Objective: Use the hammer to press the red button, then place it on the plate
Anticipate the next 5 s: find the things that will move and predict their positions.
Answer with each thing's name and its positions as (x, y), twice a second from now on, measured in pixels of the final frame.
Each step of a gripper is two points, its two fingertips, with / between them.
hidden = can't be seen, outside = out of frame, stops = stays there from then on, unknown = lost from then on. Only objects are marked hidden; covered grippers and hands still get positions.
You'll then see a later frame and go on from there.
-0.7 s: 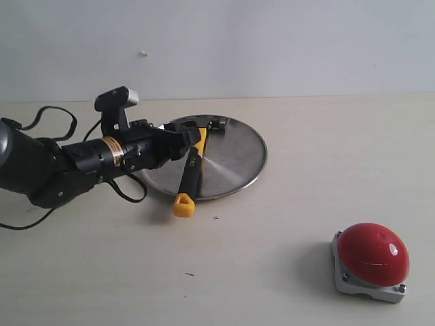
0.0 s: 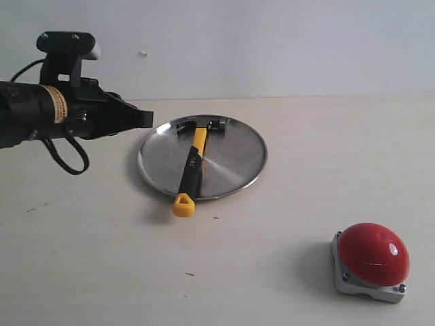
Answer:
robot's left gripper: (138, 113)/(138, 113) (118, 110)/(118, 110) (111, 105)/(111, 105) outside/(0, 88) outside outside outside outside stops

